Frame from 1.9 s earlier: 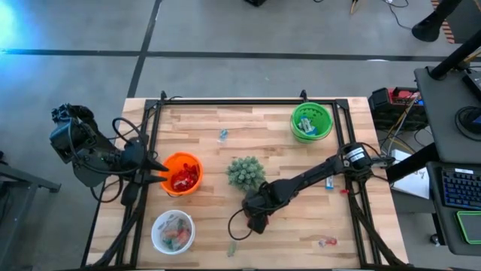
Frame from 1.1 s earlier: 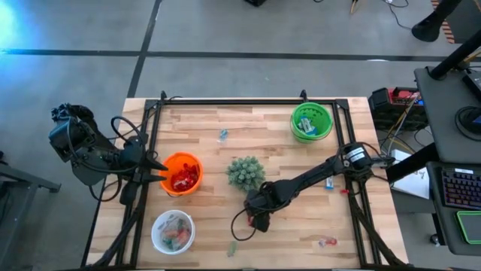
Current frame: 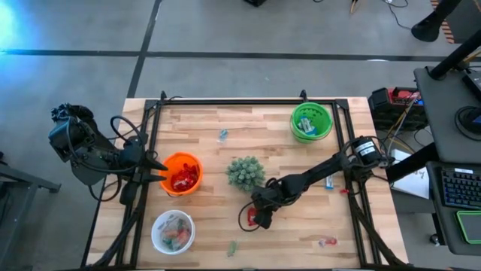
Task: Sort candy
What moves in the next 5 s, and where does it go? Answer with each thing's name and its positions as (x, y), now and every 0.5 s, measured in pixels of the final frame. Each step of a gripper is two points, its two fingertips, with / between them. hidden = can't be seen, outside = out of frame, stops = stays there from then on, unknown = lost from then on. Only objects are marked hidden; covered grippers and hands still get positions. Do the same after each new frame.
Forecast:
red candy packet: (254, 218) (255, 220) (258, 221) (253, 214) (247, 208) (235, 182) (230, 174) (228, 166) (225, 167) (221, 168) (217, 169)
robot's left gripper: (168, 171)/(167, 178) (168, 171)/(167, 178) (168, 171)/(167, 178) (172, 169)/(172, 176) (177, 167)/(179, 175) (189, 173)/(192, 181) (202, 163)/(206, 170) (212, 164)/(215, 171) (219, 164)/(222, 172) (223, 167)/(223, 168) (214, 167)/(214, 167)
robot's right gripper: (264, 217)/(266, 211) (266, 217)/(266, 217) (265, 215)/(265, 215) (262, 215)/(262, 215) (252, 200)/(252, 200) (242, 177)/(242, 177) (237, 167)/(237, 167) (235, 159)/(235, 159) stops

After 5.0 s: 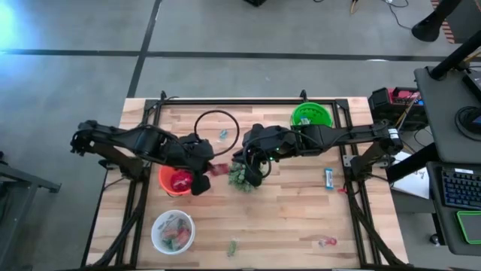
red candy packet: (217, 169) (197, 173) (184, 175) stops
robot's left gripper: (214, 167)/(214, 167) (185, 161)/(185, 161) (169, 156)/(169, 158) (161, 149)/(160, 161) (153, 148)/(150, 160) (153, 145)/(151, 158) (156, 146)/(154, 159) stops
robot's right gripper: (232, 159)/(233, 157) (232, 156)/(234, 149) (268, 163)/(273, 155) (290, 165)/(300, 158) (306, 169)/(317, 166) (319, 170)/(330, 169) (318, 176)/(329, 175) (319, 181)/(330, 179) (325, 185)/(335, 181) stops

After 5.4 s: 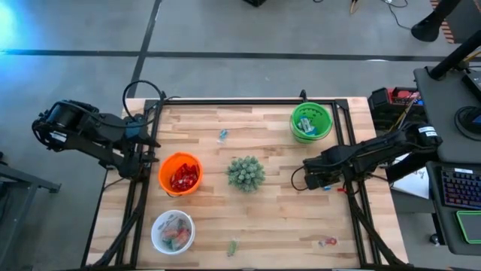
blue and white candy bar: (327, 180) hidden hidden hidden hidden hidden (304, 126) stops
robot's left gripper: (161, 148)/(160, 160) (159, 149)/(157, 161) (156, 148)/(156, 160) (160, 148)/(160, 161) (163, 146)/(164, 157) (165, 141)/(167, 154) (167, 119)/(171, 132) (175, 95)/(181, 104) (199, 99)/(205, 106) (216, 105)/(223, 110) (218, 112)/(226, 116)
robot's right gripper: (328, 184)/(330, 184) (322, 180)/(322, 180) (309, 166)/(310, 166) (311, 136)/(311, 135) (310, 116)/(311, 116) (307, 120)/(313, 118) (295, 111)/(302, 109) (289, 116)/(295, 115) (287, 120)/(293, 119) (290, 124)/(296, 120) (292, 126)/(298, 121)

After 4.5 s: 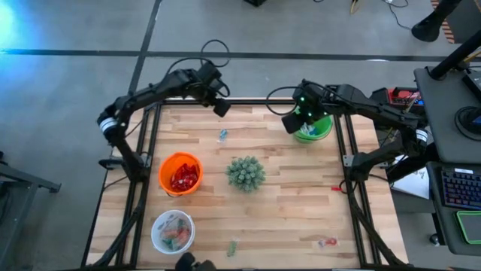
blue candy in clear wrapper: (222, 135) (222, 135) (222, 135) (222, 135) (222, 135) (222, 135) (222, 135) hidden hidden hidden (183, 196)
robot's left gripper: (215, 104)/(223, 109) (218, 111)/(226, 116) (219, 121)/(226, 126) (215, 128)/(222, 133) (219, 130)/(226, 134) (220, 136)/(227, 140) (220, 136)/(223, 139) (220, 138)/(221, 138) (216, 147)/(216, 147) (198, 171)/(198, 171) (176, 202)/(176, 202)

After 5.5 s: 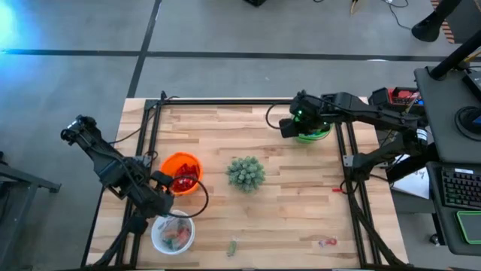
blue candy in clear wrapper: hidden hidden (168, 223) (166, 230) (169, 239) stops
robot's left gripper: (161, 214)/(161, 214) (162, 216)/(162, 216) (164, 224)/(164, 224) (166, 220)/(162, 227) (165, 205)/(163, 213) (167, 203)/(166, 211) (164, 200)/(162, 208) stops
robot's right gripper: (288, 133)/(295, 132) (283, 140)/(290, 139) (283, 149)/(290, 146) (287, 147)/(293, 145) (297, 173)/(303, 169) (304, 198)/(310, 193) (309, 219)/(315, 213) (308, 226)/(313, 220) (319, 230)/(321, 222) (335, 240)/(336, 231) (333, 250)/(333, 241)

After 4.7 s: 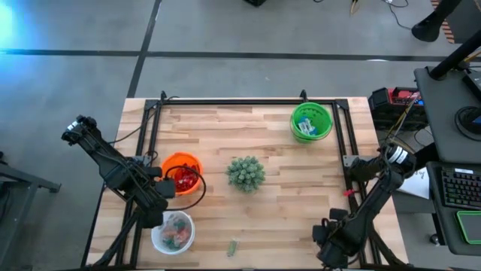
red candy in clear wrapper: hidden hidden hidden hidden hidden (277, 224) (255, 218) (242, 219) (236, 216) (234, 212) (233, 209)
robot's left gripper: (162, 199)/(162, 207) (162, 199)/(163, 207) (162, 199)/(163, 207) (162, 199)/(163, 207) (168, 205)/(168, 212) (196, 207)/(195, 216) (215, 207)/(212, 216) (224, 207)/(221, 215) (234, 209)/(231, 217) (235, 211)/(231, 219) (235, 210)/(234, 213)
robot's right gripper: (336, 245)/(337, 237) (333, 246)/(334, 238) (332, 245)/(332, 238) (332, 243)/(332, 242) (320, 249)/(320, 249) (277, 228)/(277, 227) (254, 220)/(254, 220) (240, 218)/(240, 217) (235, 220)/(235, 219) (233, 214)/(233, 214) (231, 213)/(231, 213)

